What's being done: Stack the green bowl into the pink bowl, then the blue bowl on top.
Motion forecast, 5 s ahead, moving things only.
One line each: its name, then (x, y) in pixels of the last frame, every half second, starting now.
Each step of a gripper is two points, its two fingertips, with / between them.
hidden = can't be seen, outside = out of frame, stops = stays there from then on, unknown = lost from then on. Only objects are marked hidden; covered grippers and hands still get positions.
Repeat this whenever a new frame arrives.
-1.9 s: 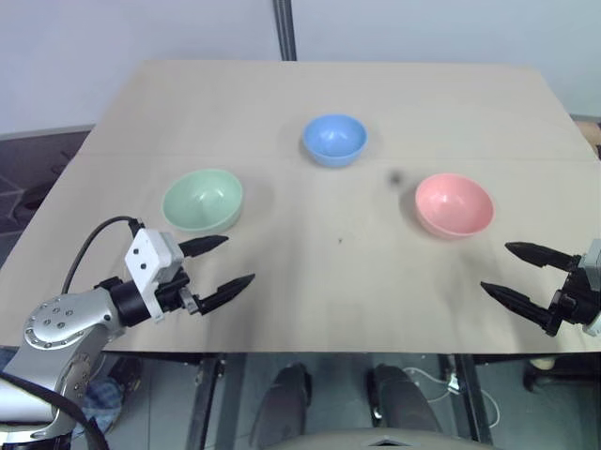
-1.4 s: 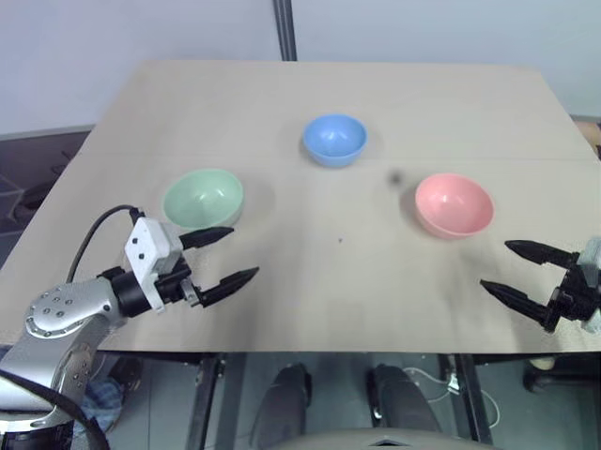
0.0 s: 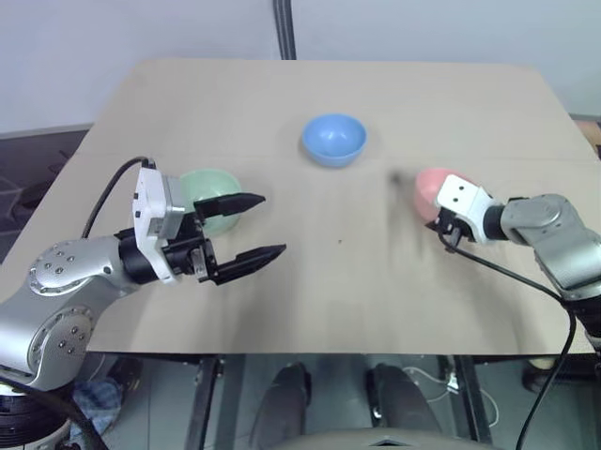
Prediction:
pink bowl: (447, 200) (393, 218) (344, 235) stops
green bowl: (203, 202) (203, 202) (203, 202) (203, 202) (203, 202) (203, 202) (203, 202) (203, 202) (200, 199) (286, 168) (340, 190)
left gripper: (266, 199)/(286, 246) (265, 203)/(286, 250) (265, 207)/(286, 255) (264, 206)/(286, 255) (261, 206)/(283, 253) (224, 202)/(253, 238) (196, 199)/(228, 233) (198, 205)/(228, 239) (208, 216)/(226, 230) (284, 199)/(294, 211) (323, 220)/(326, 232)
right gripper: (436, 212)/(425, 225) (390, 237)/(383, 251) (341, 247)/(346, 278) (372, 232)/(367, 265) (455, 195)/(437, 237) (506, 174)/(495, 225) (506, 174)/(498, 230) (505, 176)/(496, 230) (507, 176)/(497, 229) (501, 169)/(491, 224) (497, 170)/(487, 224)

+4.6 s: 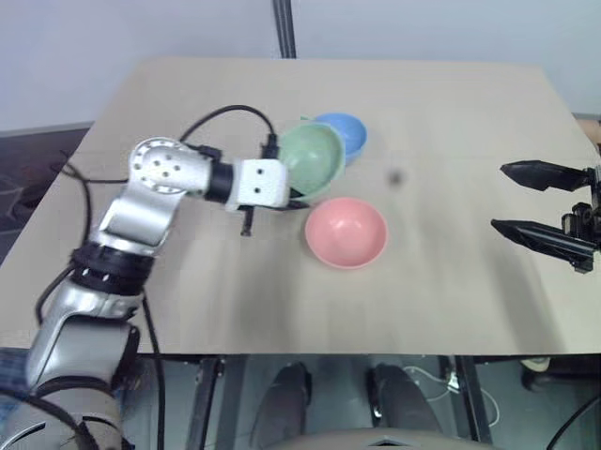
pink bowl: (346, 233) (346, 233) (346, 233) (356, 203) (358, 209) (353, 219) stops
green bowl: (308, 160) (348, 197) (347, 227) (359, 196) (359, 202) (353, 214) stops
blue bowl: (334, 140) (334, 140) (334, 140) (334, 140) (334, 140) (335, 139) (337, 138) (338, 133) (336, 121) (347, 158) (349, 176)
left gripper: (302, 194)/(311, 206) (328, 227)/(330, 239) (353, 223)/(328, 258) (321, 137)/(317, 173) (318, 143)/(313, 174) (316, 139)/(308, 169) (321, 135)/(315, 160) (318, 141)/(314, 154) (319, 150)/(317, 160) (316, 181)/(317, 190) (322, 191)/(314, 205)
right gripper: (500, 168)/(490, 222) (496, 171)/(486, 224) (496, 173)/(486, 226) (496, 172)/(486, 225) (496, 175)/(485, 228) (496, 176)/(484, 228) (496, 176)/(482, 228) (497, 175)/(482, 226) (497, 176)/(483, 227) (498, 179)/(484, 230) (501, 183)/(485, 233)

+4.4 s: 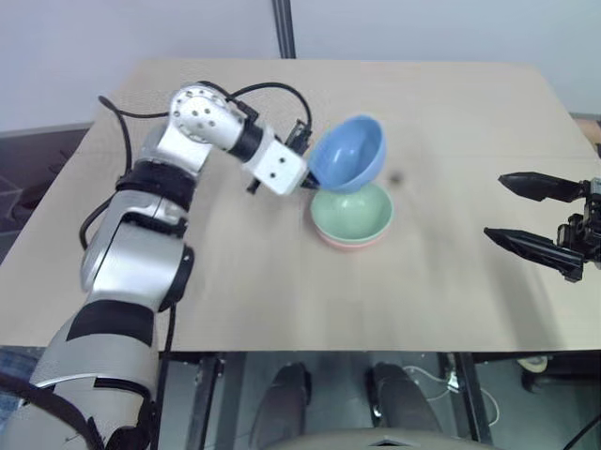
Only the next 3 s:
blue bowl: (347, 155) (349, 173) (351, 191) (352, 205) stops
left gripper: (315, 179)/(317, 188) (321, 189)/(314, 202) (327, 198)/(311, 217) (330, 207)/(307, 229) (307, 159)/(297, 192) (233, 201)/(237, 231) (224, 219)/(229, 250)
right gripper: (498, 178)/(484, 230) (500, 182)/(485, 233) (502, 186)/(486, 236) (504, 188)/(487, 238) (508, 189)/(492, 239) (531, 195)/(515, 242) (532, 189)/(517, 236)

